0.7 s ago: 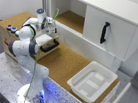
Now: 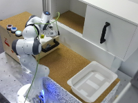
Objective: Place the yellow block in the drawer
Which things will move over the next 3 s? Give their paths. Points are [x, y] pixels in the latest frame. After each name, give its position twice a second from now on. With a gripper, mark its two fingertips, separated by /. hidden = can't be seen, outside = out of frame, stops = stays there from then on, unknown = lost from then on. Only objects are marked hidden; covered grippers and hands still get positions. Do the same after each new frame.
yellow block: [42, 36] [40, 39] [40, 41] [40, 42] stops
gripper: [44, 35]/[42, 35] [42, 37]/[39, 37] [43, 37]/[39, 38] [44, 35]/[37, 36] [43, 31]/[36, 33] [42, 31]/[35, 33] [40, 27]/[34, 31]

